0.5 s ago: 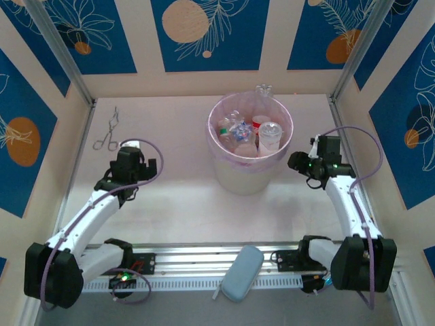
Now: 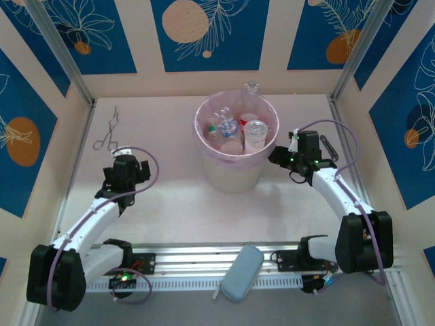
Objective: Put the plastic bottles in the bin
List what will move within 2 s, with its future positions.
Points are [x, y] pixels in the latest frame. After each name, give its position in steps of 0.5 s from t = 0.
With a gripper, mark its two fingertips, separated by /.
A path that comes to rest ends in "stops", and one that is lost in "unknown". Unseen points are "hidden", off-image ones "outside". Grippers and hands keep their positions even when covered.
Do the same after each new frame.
white bin with pink liner: [235, 140] [224, 139] stops
robot's left gripper: [112, 167]/[138, 162] [112, 161]/[137, 157] [121, 155]/[145, 153] [125, 155]/[149, 154] [125, 153]/[149, 152]
robot's right gripper: [276, 153]/[286, 157] [271, 151]/[290, 157] [284, 159]/[307, 163] [286, 148]/[309, 153] [285, 150]/[307, 153]

